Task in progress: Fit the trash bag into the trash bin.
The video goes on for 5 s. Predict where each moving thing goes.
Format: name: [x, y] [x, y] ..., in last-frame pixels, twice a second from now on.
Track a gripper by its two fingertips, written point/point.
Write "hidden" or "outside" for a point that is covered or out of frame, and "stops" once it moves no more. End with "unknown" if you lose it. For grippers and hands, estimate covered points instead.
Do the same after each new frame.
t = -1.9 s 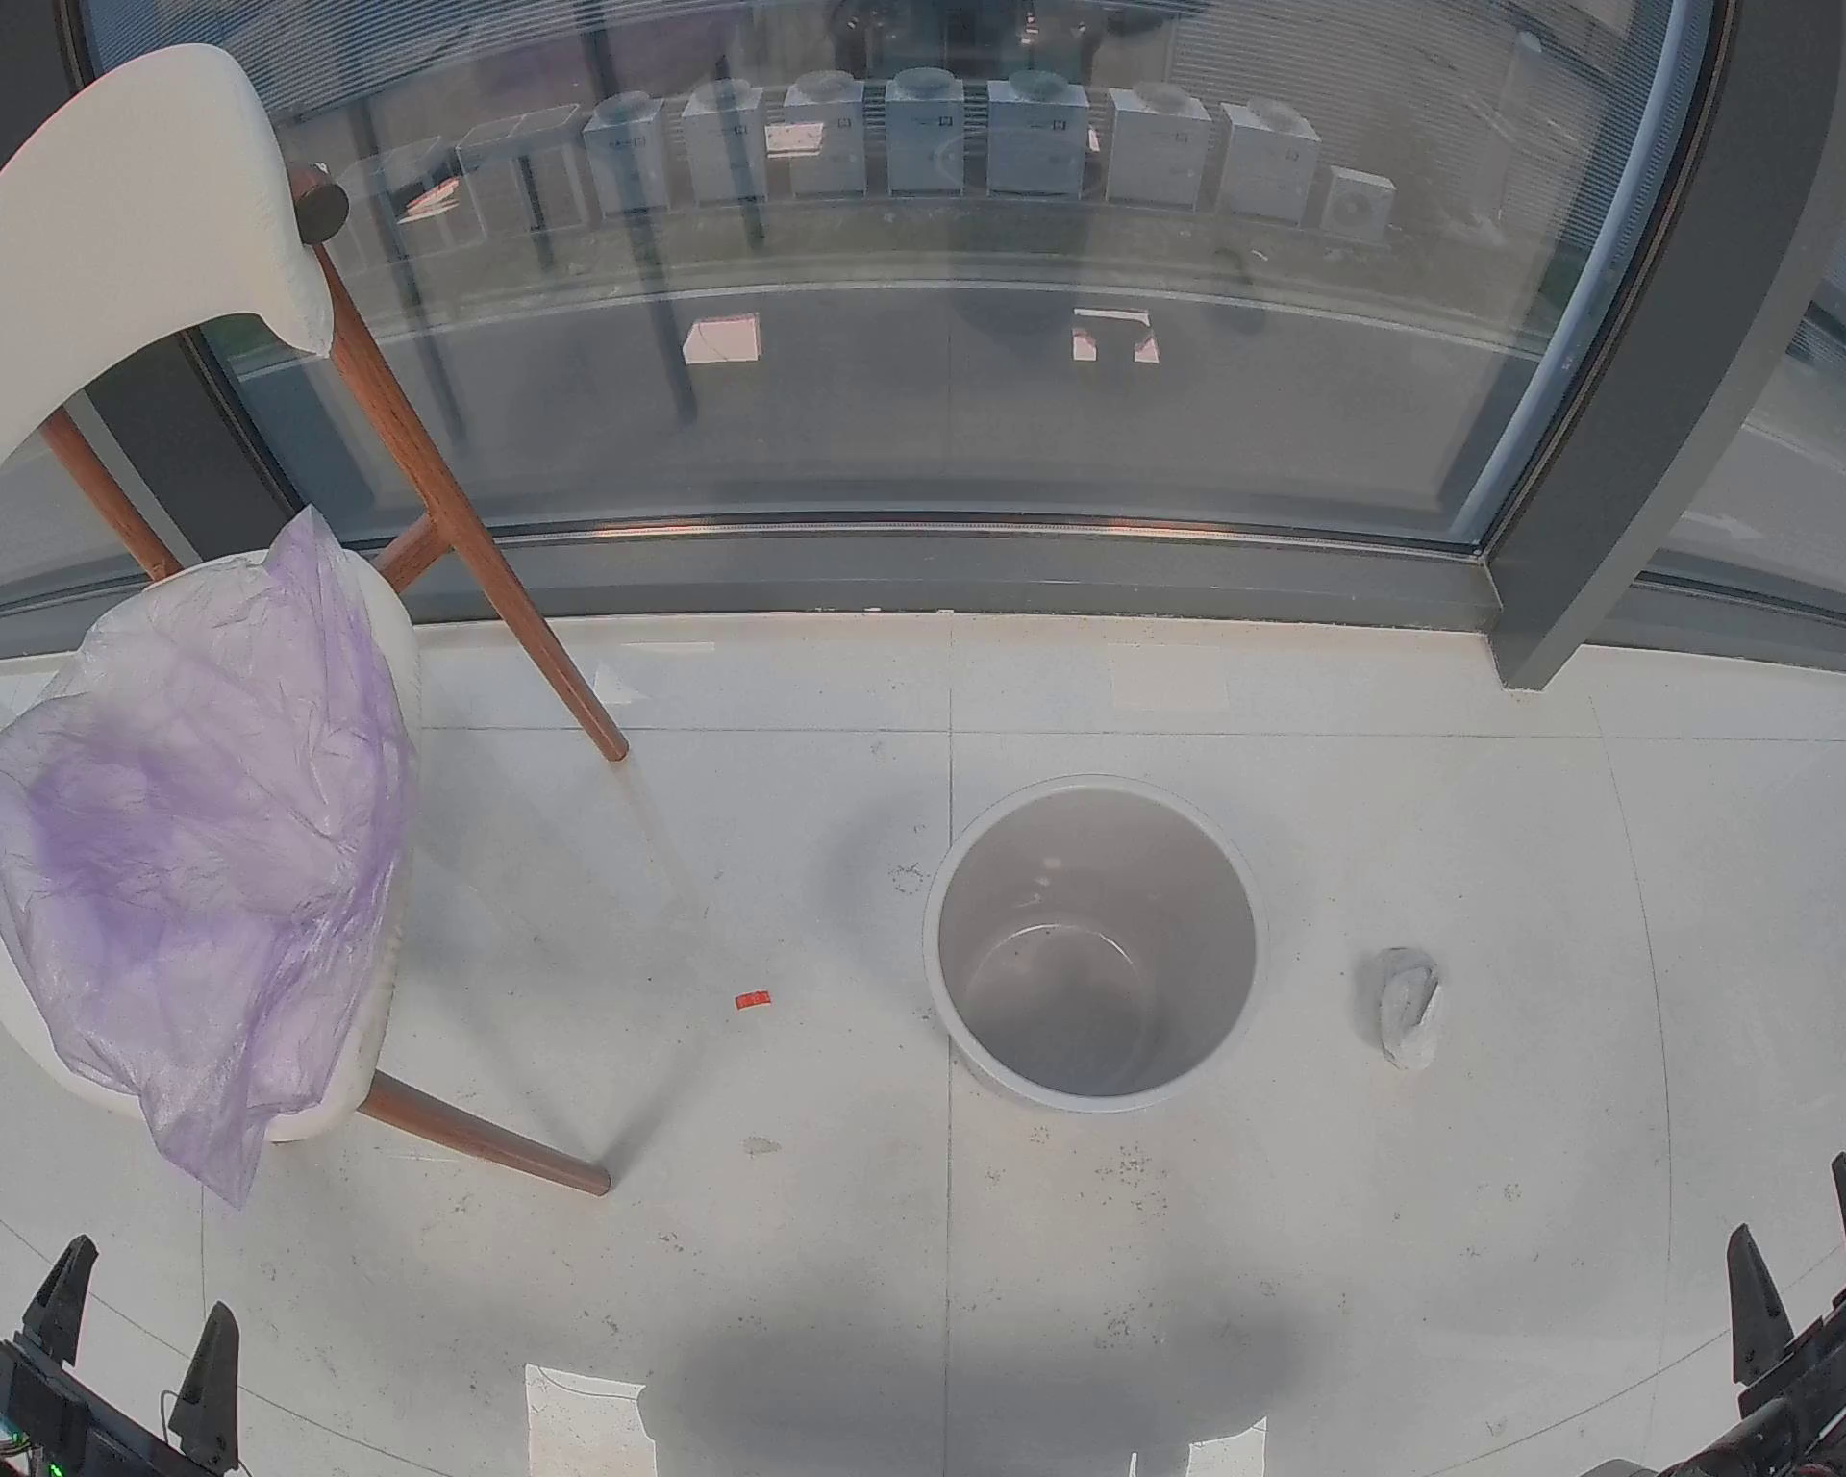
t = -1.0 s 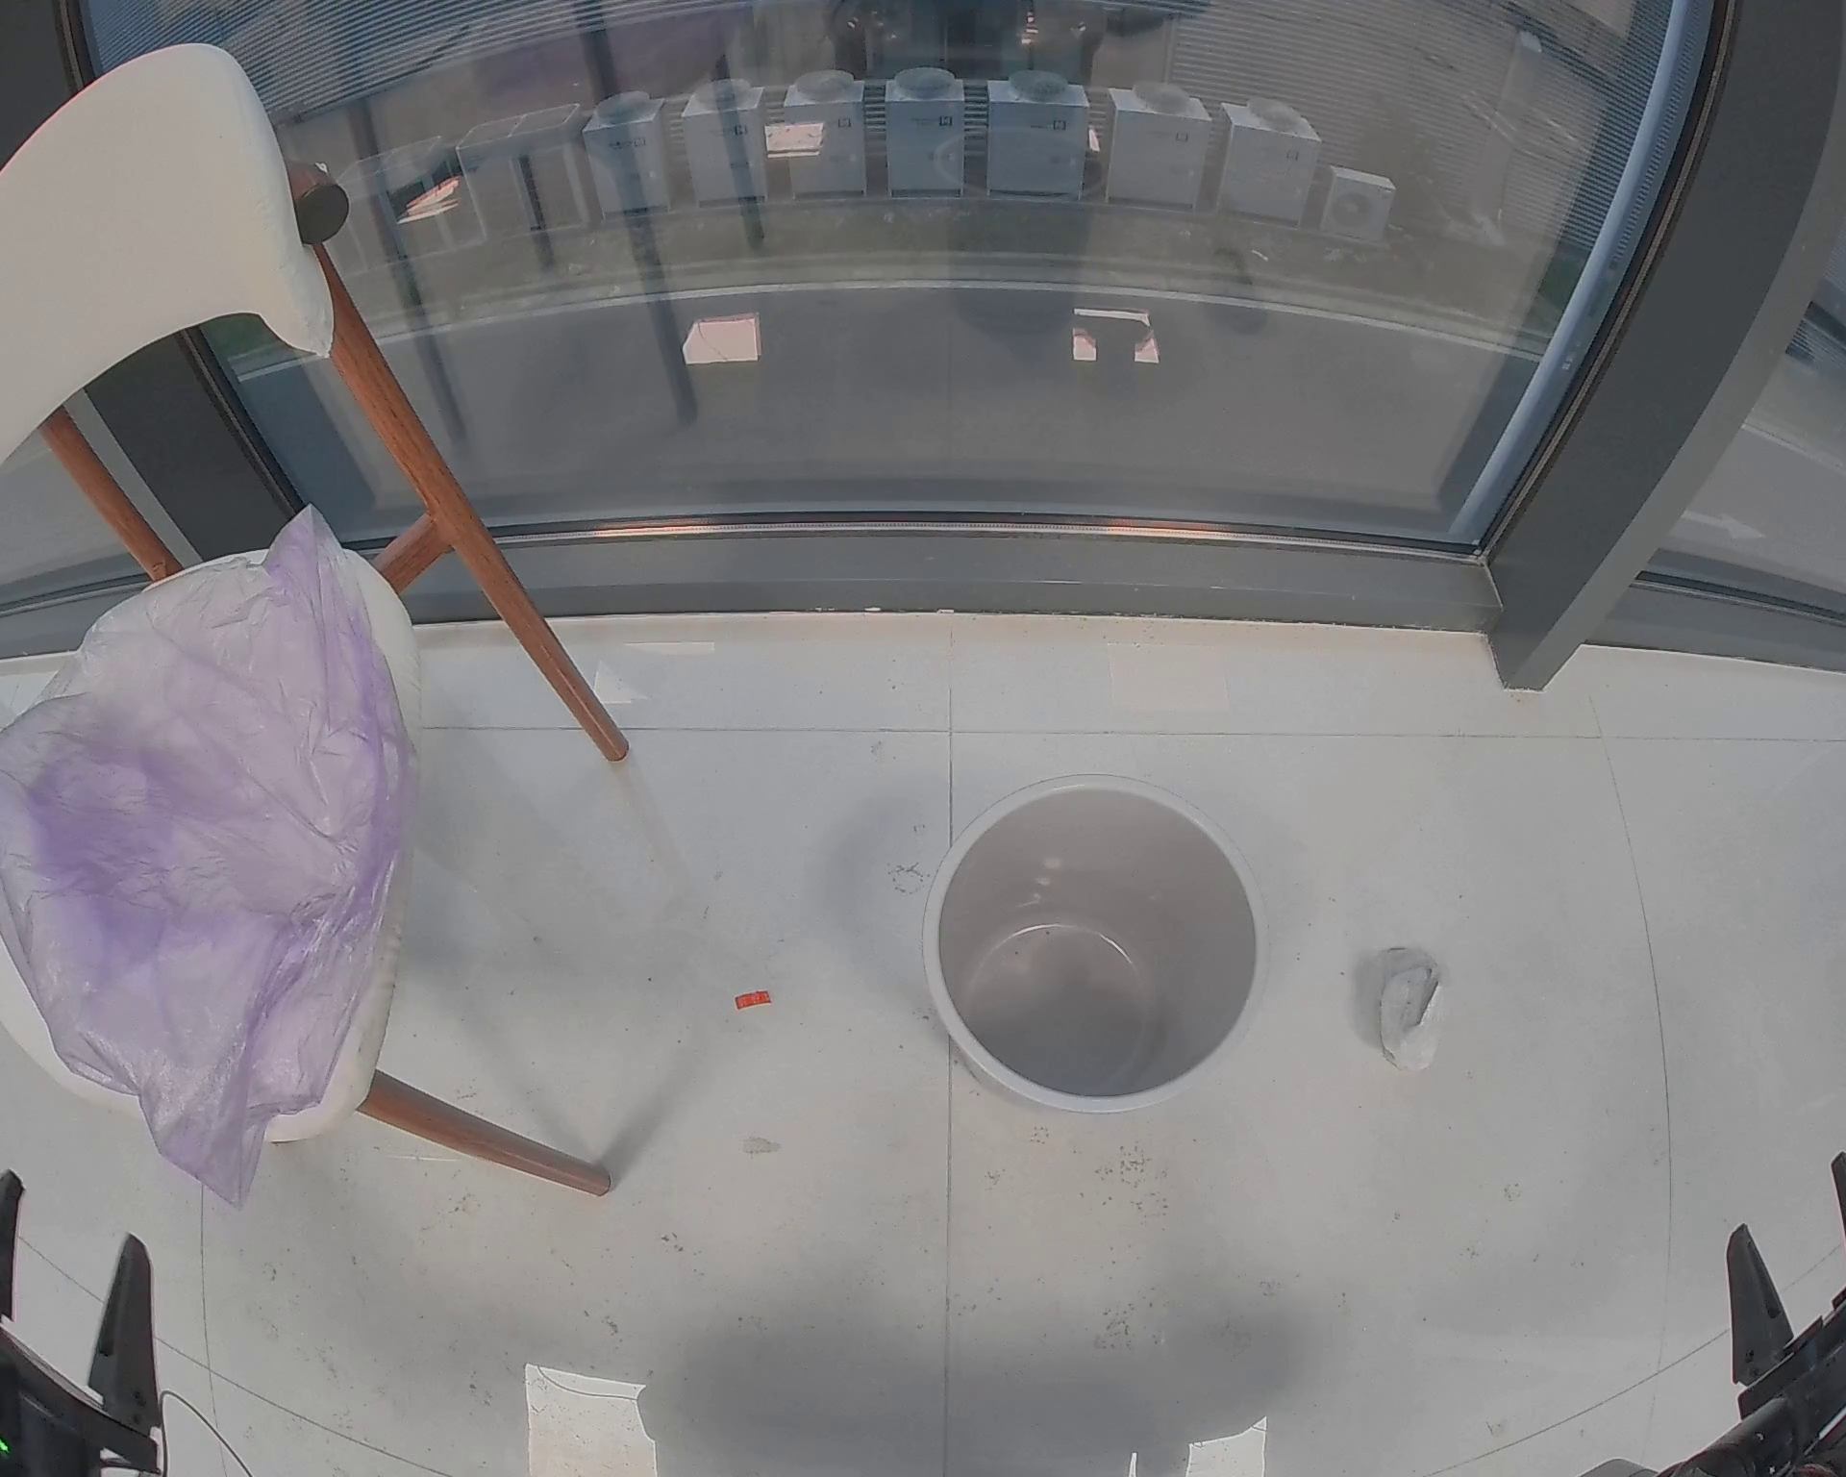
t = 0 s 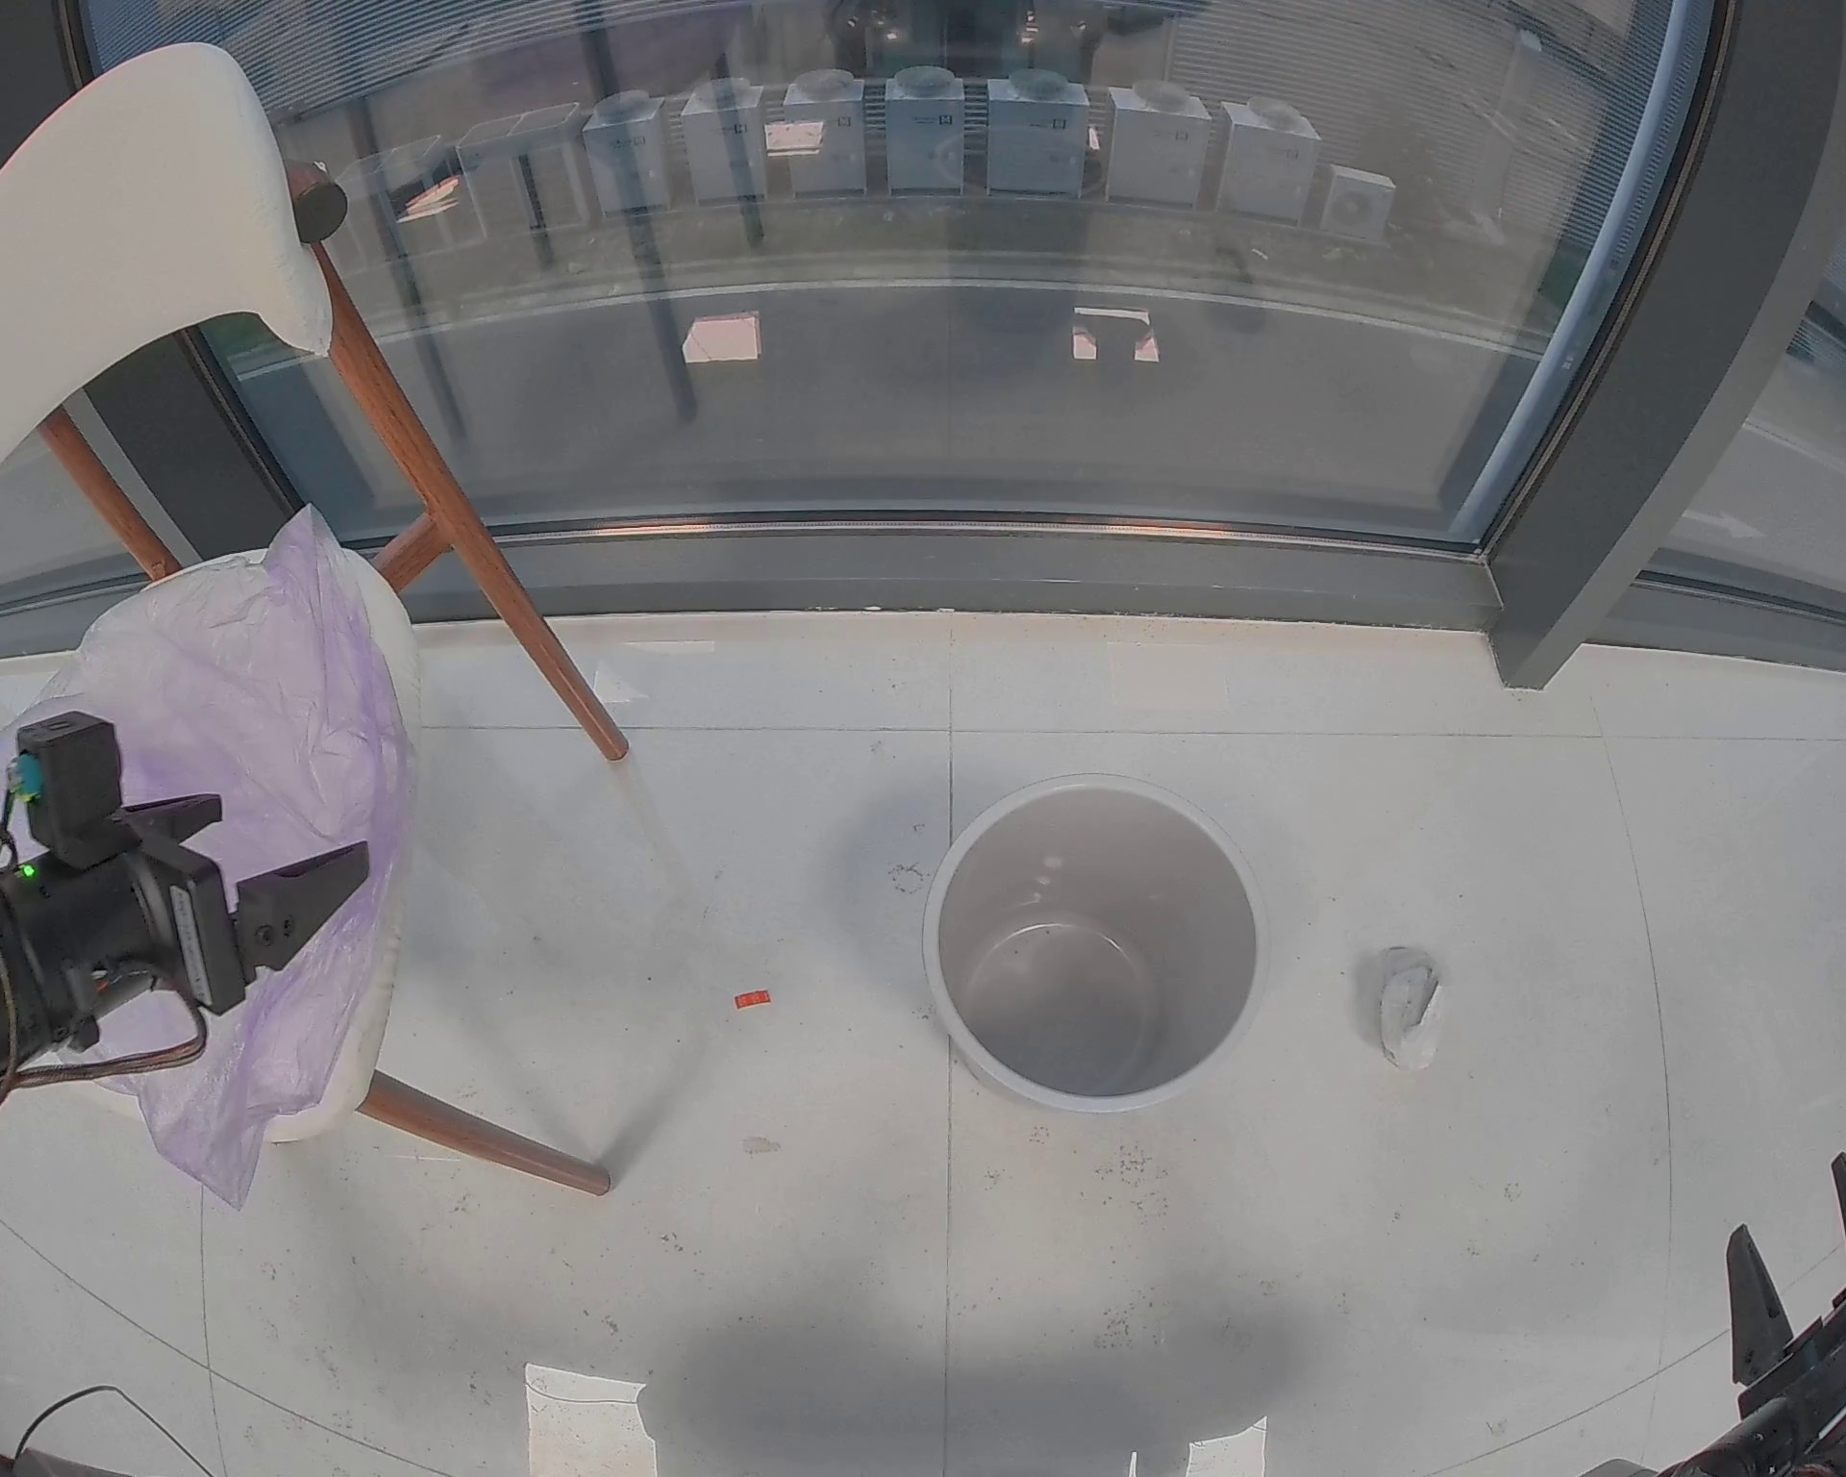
purple trash bag: [208, 851] [208, 851] [205, 858] [184, 846] [317, 794] [490, 733] [691, 796] [892, 858] [1048, 913] [1022, 933] [996, 954]
robot's left gripper: [225, 809]/[365, 856] [296, 805]/[450, 854] [329, 847]/[369, 860] [290, 795]/[297, 797] [323, 656]/[326, 653] [600, 476]/[603, 472] [1054, 480]/[1062, 475] [1109, 646]/[1117, 643] [1114, 720]/[1121, 720] [1067, 694]/[1075, 694] [1091, 705]/[1099, 704]

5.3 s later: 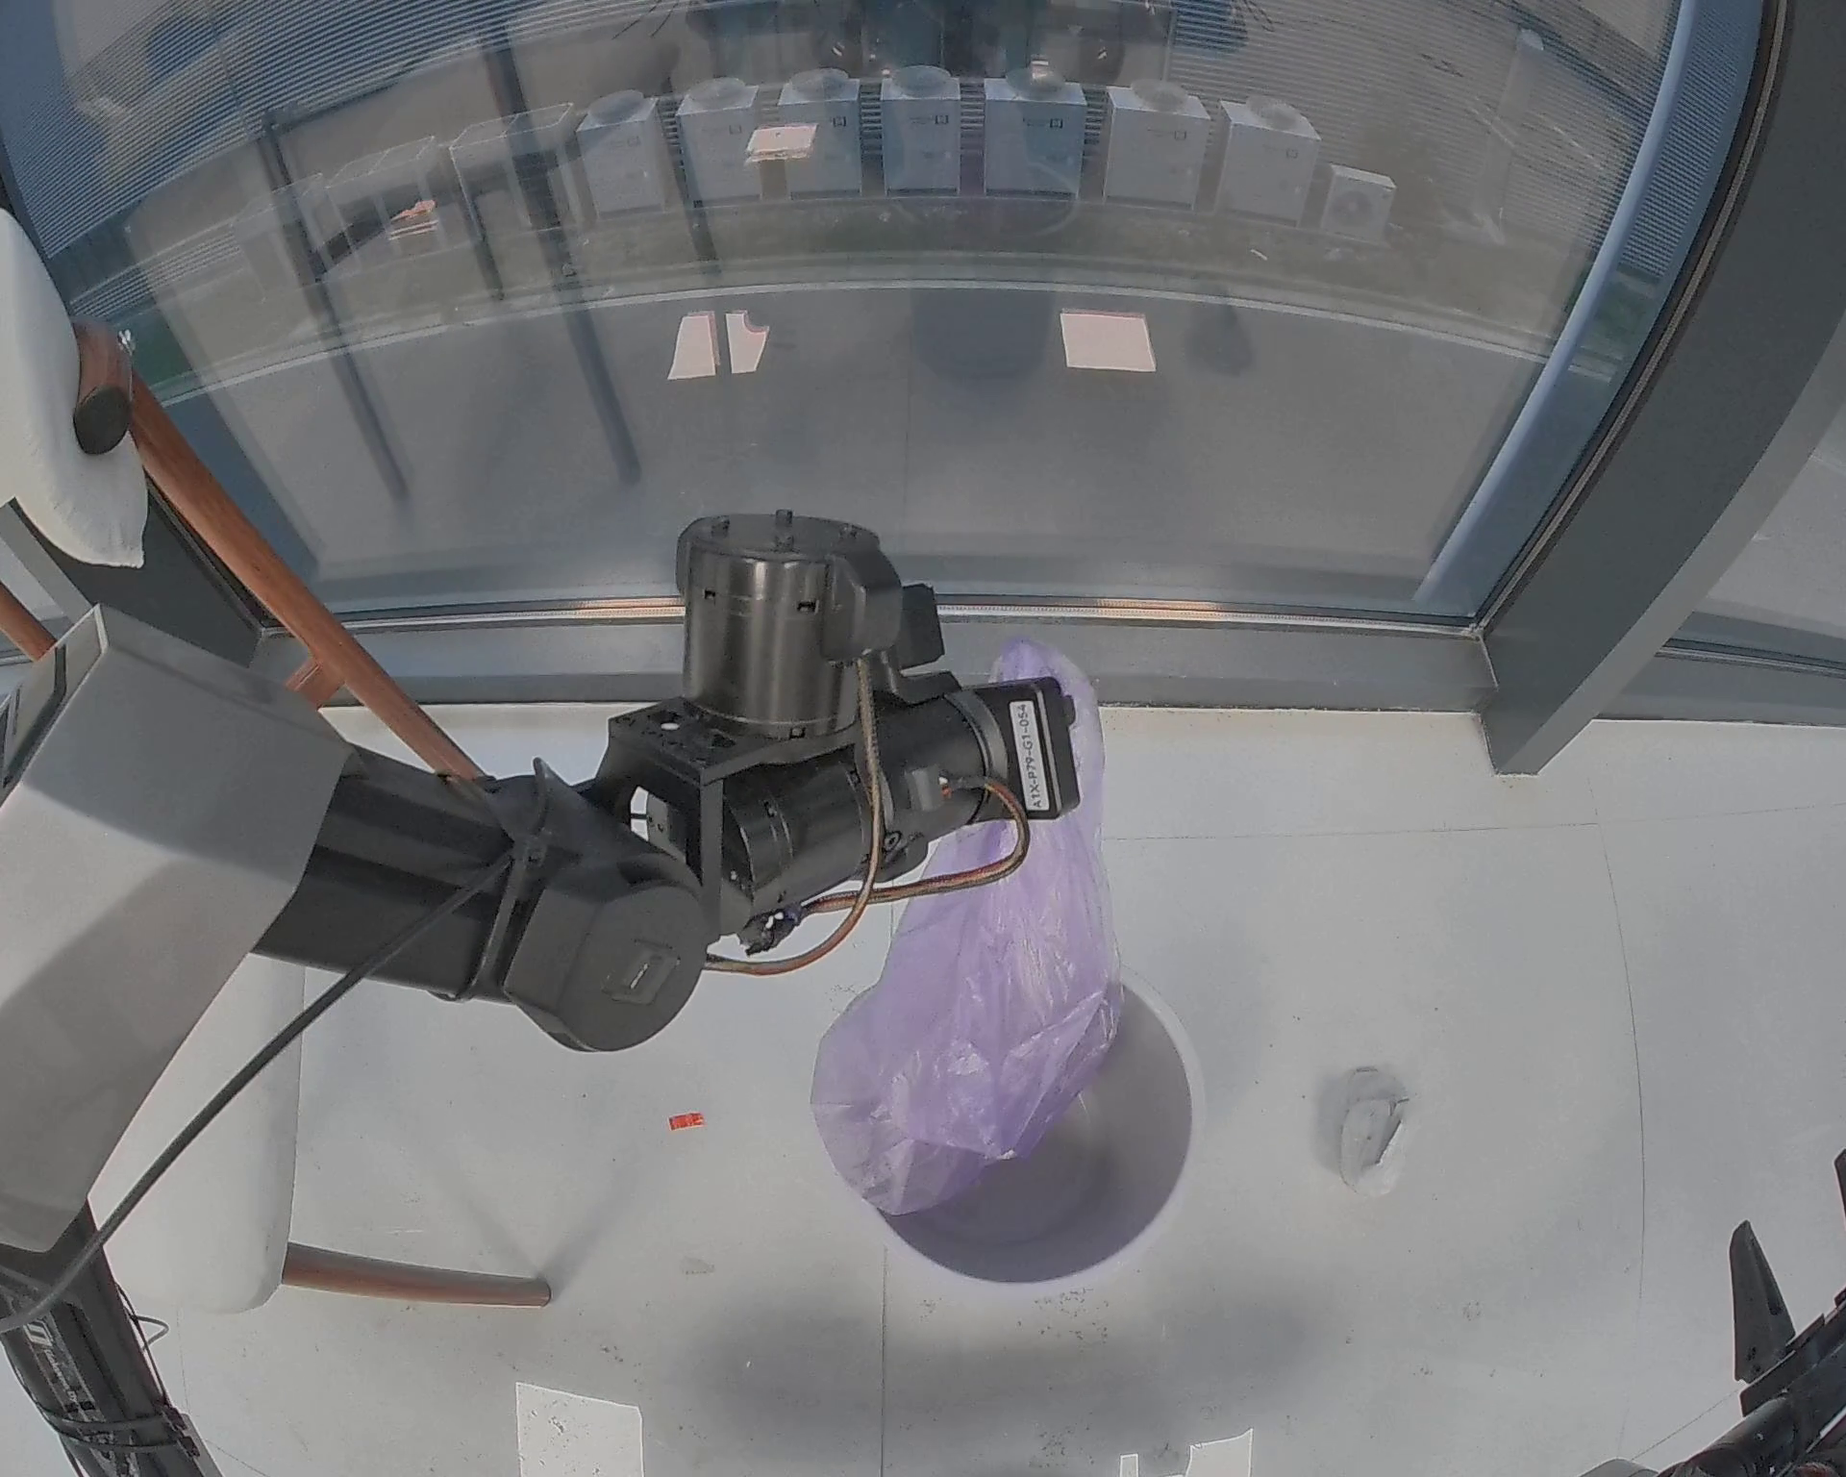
purple trash bag: [981, 966] [950, 1032] [932, 1096] [929, 1128] [941, 1155] [946, 1165] [952, 1159] [954, 1149] [966, 1117] [974, 1099] [978, 1099]
robot's left gripper: [1056, 713]/[1064, 713] [1036, 814]/[1045, 814] [1027, 999]/[1035, 1006] [987, 1134]/[987, 1145] [975, 1222]/[975, 1232] [969, 1257]/[970, 1267] [1000, 1221]/[1001, 1231] [1010, 1158]/[1013, 1168] [1092, 1078]/[1114, 1113] [988, 1040]/[1116, 1222] [829, 973]/[1021, 1148]
robot's right gripper: [1743, 1227]/[1839, 1164] [1817, 1066]/outside [1593, 795]/[1651, 847] [1223, 1061]/[1381, 1082] [1060, 1090]/[1246, 1099] [1086, 967]/[1249, 979] [1039, 1040]/[1203, 1039] [1098, 1057]/[1106, 1057] [1125, 953]/[1133, 952] [1168, 944]/[1176, 944] [1176, 956]/[1183, 956]

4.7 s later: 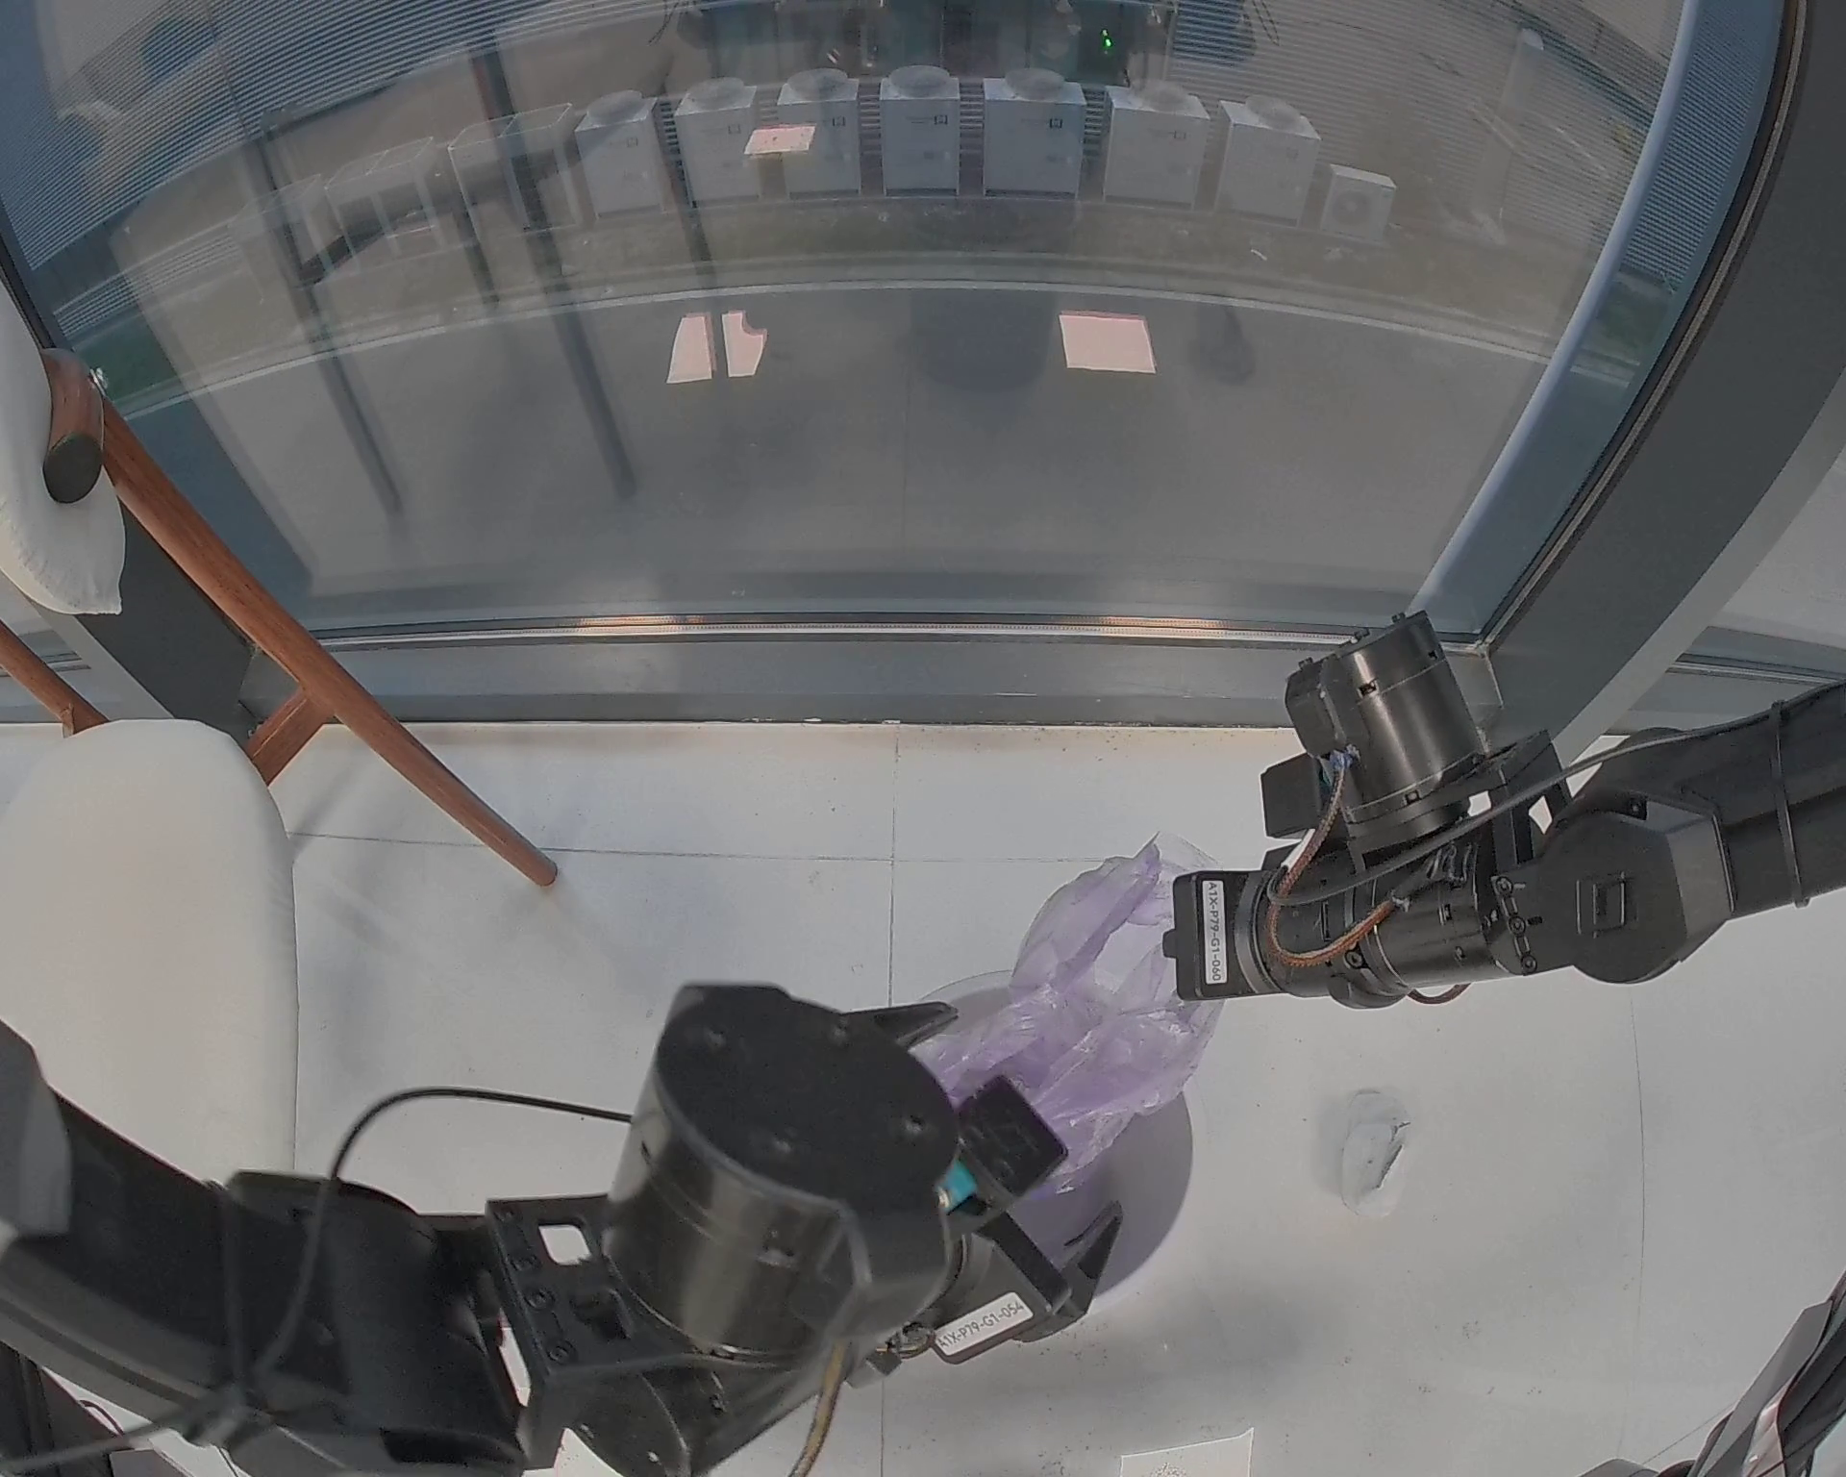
purple trash bag: [975, 1096] [980, 1101] [985, 1107] [989, 1112] [1010, 1137] [1096, 1165] [1107, 1162] [1061, 1155] [1036, 1142] [1035, 1160] [1038, 1186]
robot's left gripper: [948, 1029]/[1101, 1211] [735, 922]/[929, 1047] [705, 1003]/[874, 1115] [681, 1058]/[827, 1162] [763, 1103]/[798, 1127] [940, 1102]/[948, 1105] [1043, 1084]/[1051, 1087] [928, 1073]/[935, 1075] [878, 1075]/[885, 1077] [806, 1110]/[813, 1111] [767, 1158]/[773, 1160]
robot's right gripper: [1173, 948]/[1180, 948] [1178, 961]/[1185, 961] [1181, 983]/[1189, 982] [1177, 1010]/[1185, 1009] [1186, 1035]/[1193, 1034] [1262, 1039]/[1269, 1038] [1287, 983]/[1293, 983] [1182, 990]/[1188, 990] [1139, 1015]/[1145, 1014] [1209, 1089]/[1215, 1088] [1210, 1145]/[1216, 1144]

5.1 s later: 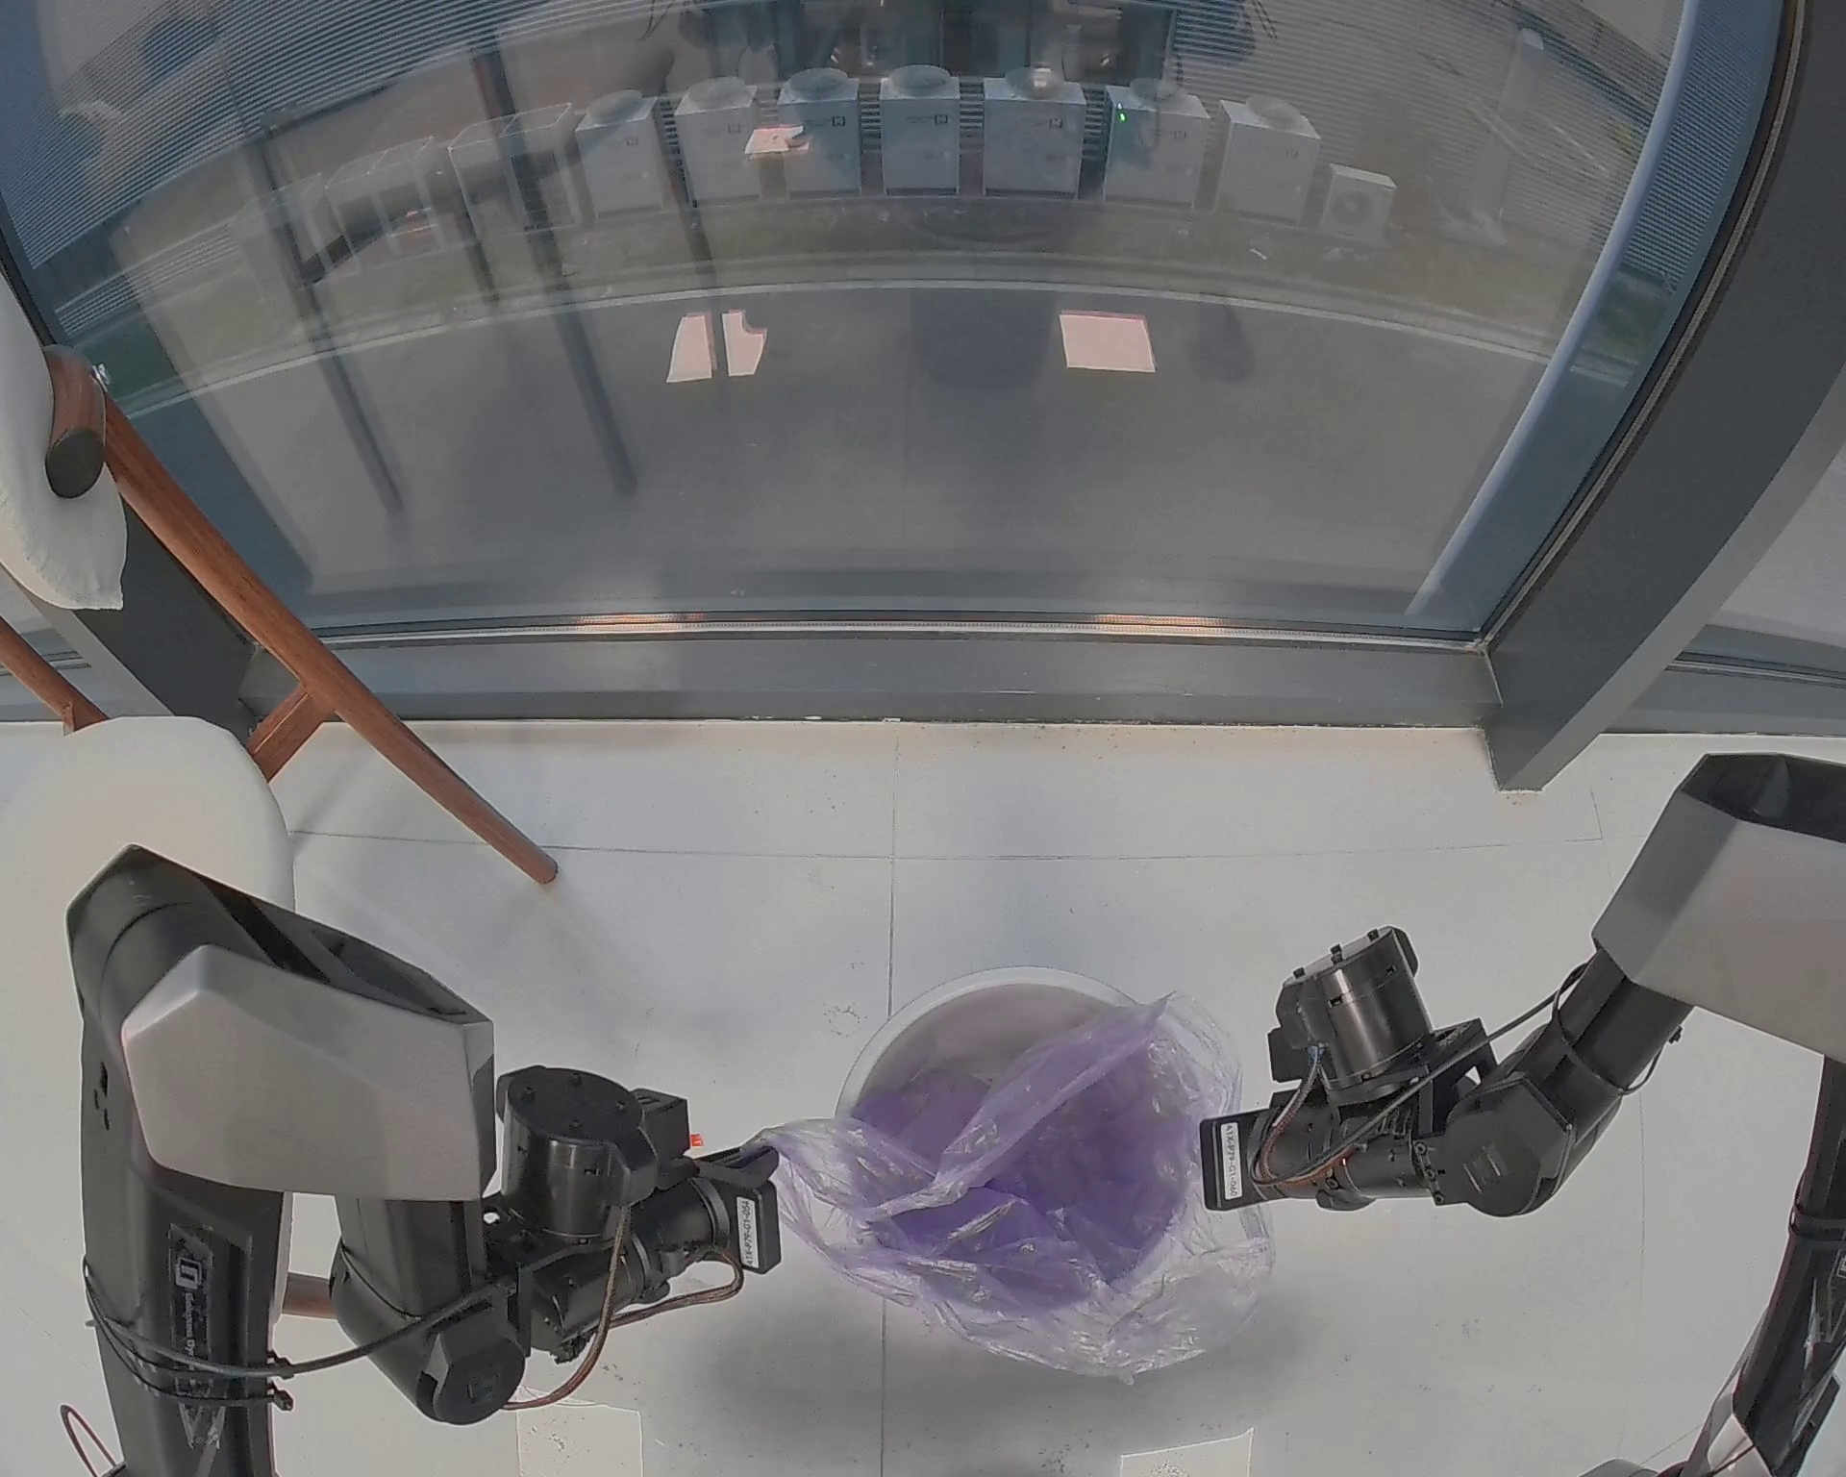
purple trash bag: [1038, 1191] [1015, 1223] [1010, 1203] [1026, 1149] [1044, 1164] [1044, 1168] [1038, 1168] [1035, 1166] [1030, 1115] [1024, 1064] [1035, 1047]
robot's left gripper: [762, 1159]/[768, 1161] [716, 1239]/[723, 1241] [711, 1178]/[717, 1179] [760, 1074]/[767, 1075] [800, 1113]/[806, 1115] [794, 1123]/[801, 1125] [785, 1119]/[792, 1121] [781, 1105]/[788, 1107] [778, 1044]/[784, 1045] [779, 1032]/[786, 1031] [792, 1016]/[798, 1015]
robot's right gripper: [1210, 1152]/[1216, 1150] [1226, 1197]/[1232, 1195] [1262, 1170]/[1268, 1169] [1234, 1077]/[1239, 1077] [1217, 1012]/[1340, 1009] [1059, 1005]/[1191, 1009] [965, 1078]/[1089, 1087] [990, 1044]/[996, 1045] [1007, 896]/[1013, 898] [1071, 855]/[1077, 856] [1024, 765]/[1137, 818]

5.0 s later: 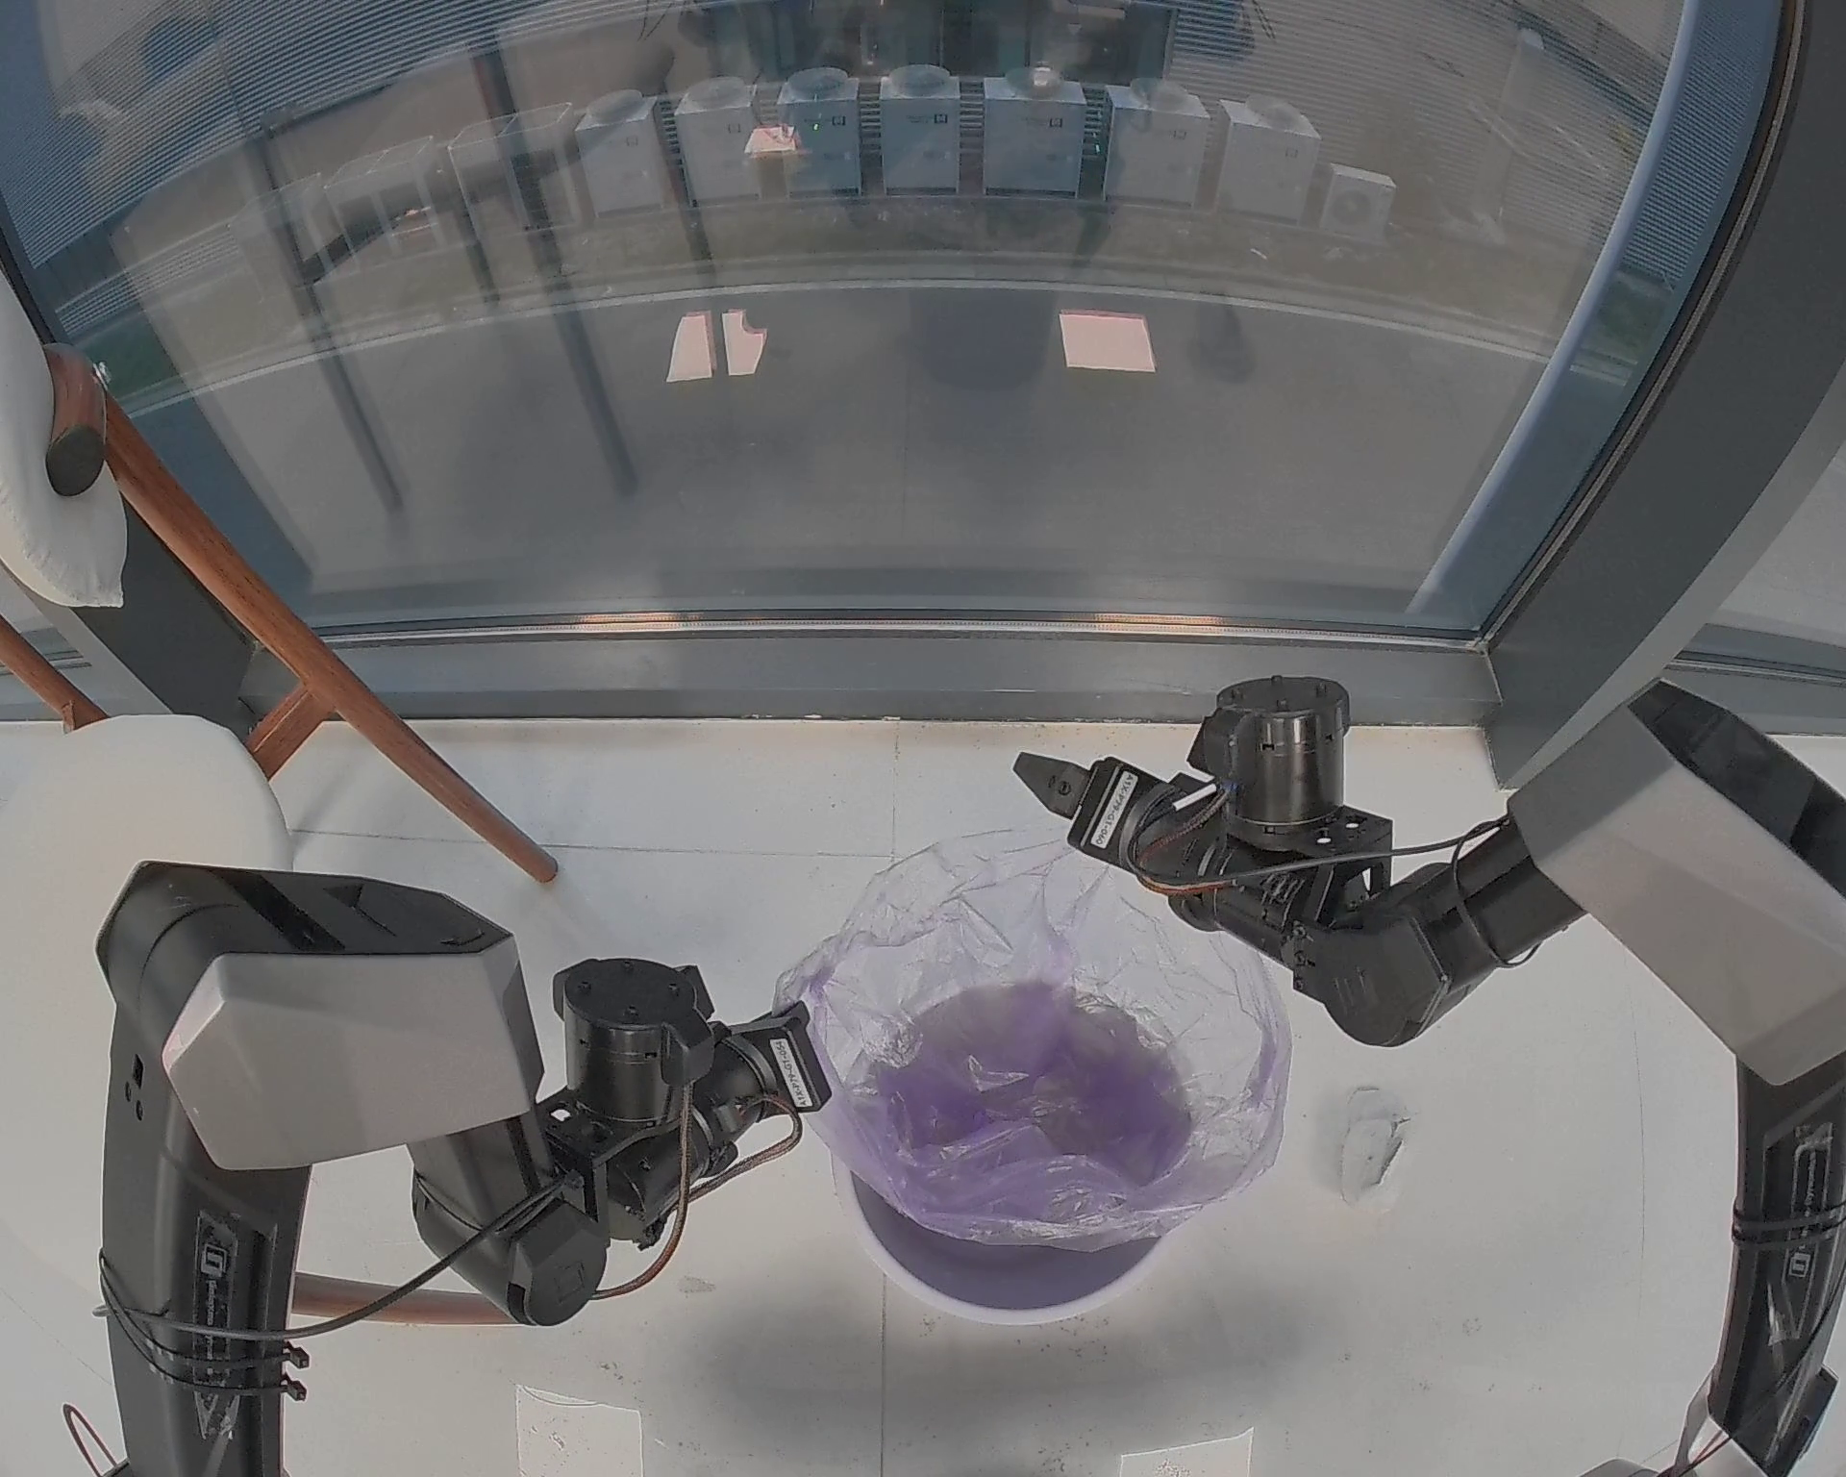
purple trash bag: [1035, 1047] [1041, 1056] [1044, 1108] [1041, 1131] [1041, 1131] [1041, 1131] [1041, 1131] [1041, 1131] [1041, 1120] [1041, 1109] [1040, 1101]
robot's left gripper: [792, 1016]/[798, 1015] [791, 1013]/[797, 1012] [727, 996]/[847, 968] [688, 1060]/[813, 1038] [817, 1084]/[929, 1039] [891, 1053]/[1000, 985] [940, 1033]/[974, 1009] [924, 973]/[929, 969] [884, 935]/[889, 930] [895, 941]/[902, 934] [863, 951]/[948, 856]
robot's right gripper: [1024, 765]/[1137, 818] [1153, 771]/[1268, 838] [1239, 912]/[1361, 955] [1212, 977]/[1340, 1006] [1156, 992]/[1287, 1016] [1079, 985]/[1206, 1011] [1069, 976]/[1163, 1003] [1092, 941]/[1098, 943] [1126, 878]/[1132, 881] [1140, 890]/[1148, 893] [1072, 814]/[1181, 875]

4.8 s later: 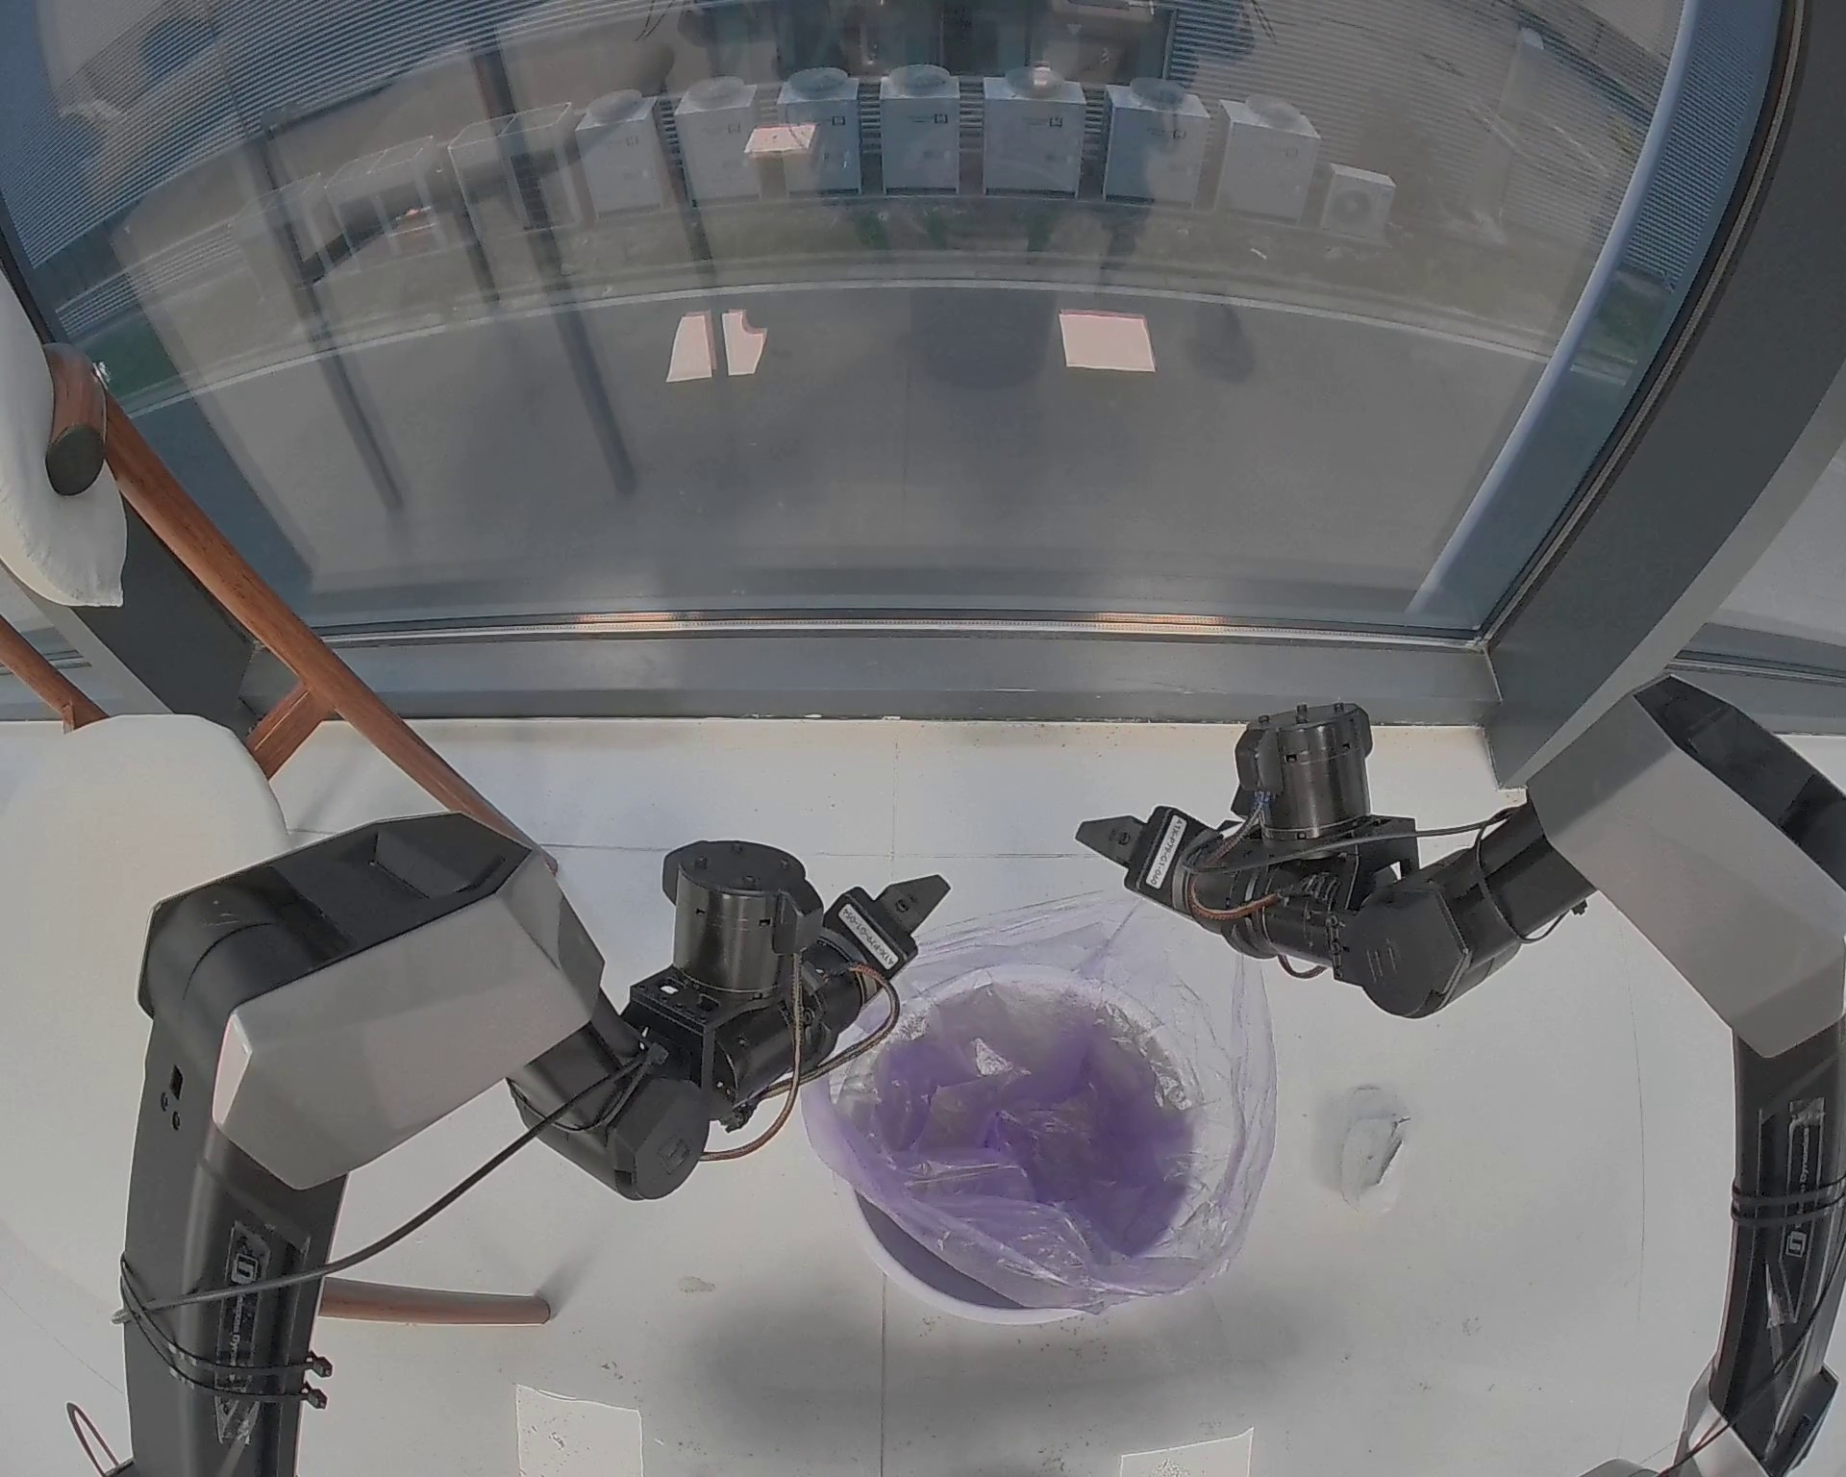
purple trash bag: [1041, 1102] [1038, 1099] [1035, 1096] [1035, 1096] [1035, 1096] [1034, 1099] [1035, 1110] [1035, 1148] [1029, 1188] [1027, 1183] [1027, 1142]
robot's left gripper: [860, 973]/[938, 890] [868, 893]/[955, 779] [866, 967]/[951, 847] [815, 1059]/[905, 954] [775, 1263]/[899, 1198] [815, 1245]/[932, 1184] [871, 1209]/[877, 1206] [801, 1273]/[807, 1271] [794, 1301]/[801, 1300] [801, 1279]/[808, 1277] [777, 1218]/[783, 1216]
robot's right gripper: [1083, 835]/[1183, 888] [1075, 785]/[1185, 860] [1154, 790]/[1245, 902] [1177, 906]/[1291, 976] [1224, 1073]/[1347, 1088] [1200, 1102]/[1294, 1109] [1248, 1130]/[1254, 1130] [1287, 1201]/[1293, 1200] [1264, 1226]/[1270, 1226] [1271, 1210]/[1277, 1209] [1276, 1163]/[1282, 1163]

